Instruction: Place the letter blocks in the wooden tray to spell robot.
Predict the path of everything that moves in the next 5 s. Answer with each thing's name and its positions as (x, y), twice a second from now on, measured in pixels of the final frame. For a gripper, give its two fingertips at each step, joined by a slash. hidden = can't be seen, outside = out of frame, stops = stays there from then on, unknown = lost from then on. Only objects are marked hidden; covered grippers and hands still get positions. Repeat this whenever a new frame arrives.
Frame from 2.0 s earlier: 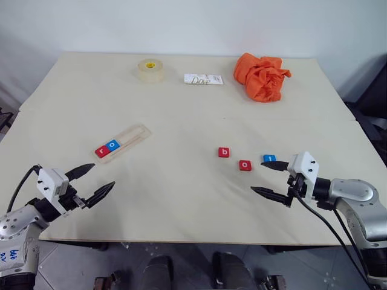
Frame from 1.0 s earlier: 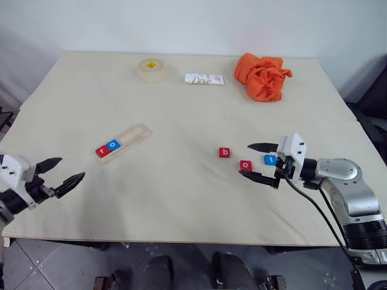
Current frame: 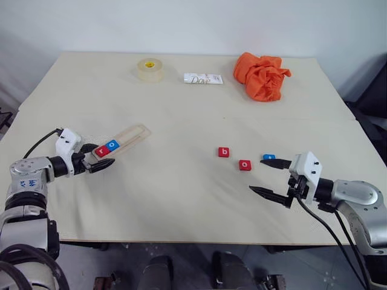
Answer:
wooden tray: (121, 144) (123, 143) (131, 148) (168, 163) (193, 182) (200, 192) (201, 194) stops
red letter r block: (102, 152) (104, 151) (111, 156) (144, 166) (168, 182) (175, 190) stops
blue letter o block: (112, 146) (114, 145) (122, 150) (157, 163) (182, 181) (188, 190) stops
left gripper: (99, 146)/(115, 159) (102, 144)/(118, 157) (111, 148)/(123, 163) (147, 157)/(153, 177) (174, 172)/(176, 196) (181, 179)/(182, 205) (176, 175)/(178, 202) (158, 167)/(161, 196) (149, 167)/(152, 196) (151, 166)/(153, 196) (154, 164)/(158, 195)
right gripper: (259, 161)/(249, 186) (261, 160)/(250, 185) (259, 156)/(248, 181) (262, 157)/(252, 182) (264, 165)/(257, 191) (264, 165)/(256, 190) (268, 156)/(255, 180) (264, 161)/(246, 176) (266, 170)/(245, 183) (264, 162)/(242, 175) (239, 139)/(217, 149)

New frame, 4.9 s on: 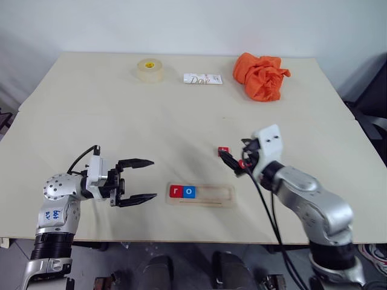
red letter b block: (223, 152) (222, 152) (220, 152) (220, 150) (233, 143) (248, 151) (257, 178) (251, 190) stops
left gripper: (154, 163)/(157, 194) (155, 168)/(159, 200) (155, 169)/(159, 201) (155, 171)/(159, 202) (157, 173)/(160, 205) (159, 173)/(161, 205) (162, 173)/(162, 205) (163, 173)/(163, 205) (167, 171)/(167, 203) (164, 176)/(167, 209) (160, 177)/(164, 210)
right gripper: (241, 140)/(218, 150) (232, 139)/(214, 146) (228, 146)/(212, 149) (227, 149)/(213, 150) (239, 142)/(226, 144) (255, 150)/(241, 152) (264, 177)/(249, 178) (258, 185)/(243, 190) (254, 173)/(241, 193) (250, 176)/(245, 201) (250, 180)/(247, 196)

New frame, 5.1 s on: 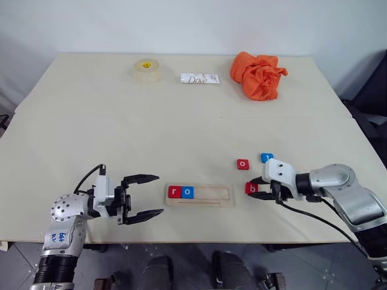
red letter b block: (252, 188) (228, 188) (204, 187) (199, 193) stops
left gripper: (160, 177)/(164, 210) (158, 179)/(161, 211) (157, 180)/(159, 212) (157, 178)/(160, 210) (157, 178)/(160, 210) (157, 176)/(161, 207) (158, 169)/(164, 198) (158, 166)/(163, 196) (158, 168)/(162, 198) (158, 173)/(163, 204) (159, 175)/(163, 205)
right gripper: (250, 181)/(247, 195) (226, 180)/(225, 194) (203, 179)/(202, 193) (197, 185)/(195, 199) (197, 184)/(196, 202) (196, 169)/(194, 198) (260, 157)/(248, 178) (274, 163)/(259, 182) (264, 156)/(244, 171) (253, 158)/(233, 166) (253, 163)/(235, 170)

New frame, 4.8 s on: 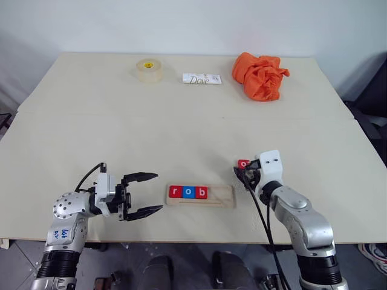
red letter o block: (244, 165) (250, 173) (255, 180) (259, 187) (259, 186) (258, 186) (250, 183) (231, 188) (215, 192) (212, 192) (212, 189)
right gripper: (252, 160)/(233, 167) (256, 168)/(237, 176) (261, 175)/(240, 185) (263, 179)/(245, 194) (258, 173)/(254, 195) (256, 174)/(257, 193) (250, 177)/(250, 190) (231, 181)/(231, 194) (215, 185)/(215, 199) (212, 185)/(212, 199) (212, 182)/(212, 196)

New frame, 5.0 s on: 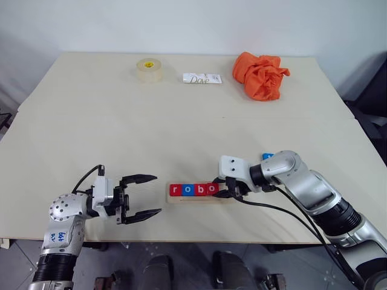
blue letter t block: (268, 158) (270, 159) (271, 159) (271, 159) (271, 159) (267, 158) (266, 158) (266, 161) (254, 177) (250, 182) (248, 182)
left gripper: (158, 177)/(162, 209) (159, 173)/(164, 204) (160, 170)/(165, 201) (160, 169)/(164, 199) (160, 167)/(163, 197) (155, 172)/(158, 203) (154, 171)/(158, 202) (154, 170)/(157, 201) (159, 171)/(160, 202) (161, 172)/(162, 202) (162, 172)/(165, 202)
right gripper: (212, 182)/(212, 196) (213, 172)/(212, 195) (237, 166)/(232, 192) (269, 161)/(255, 179) (277, 152)/(256, 161) (276, 154)/(253, 159) (274, 156)/(256, 157) (272, 160)/(258, 159) (261, 175)/(247, 174) (258, 168)/(246, 182) (251, 169)/(246, 193)

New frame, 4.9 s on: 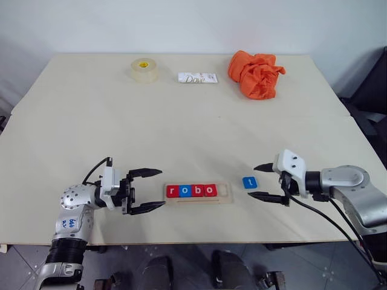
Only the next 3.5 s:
blue letter t block: (250, 182) (243, 181) (237, 180) (228, 185) (223, 186) (219, 189) stops
left gripper: (163, 172)/(166, 202) (159, 171)/(163, 202) (156, 171)/(160, 202) (155, 172)/(160, 203) (154, 173)/(160, 203) (155, 171)/(161, 202) (154, 169)/(160, 200) (152, 163)/(161, 191)
right gripper: (253, 169)/(247, 193) (243, 170)/(241, 190) (234, 172)/(234, 187) (225, 178)/(226, 192) (220, 179)/(221, 193) (216, 182)/(217, 195) (214, 178)/(216, 202) (234, 170)/(235, 198)

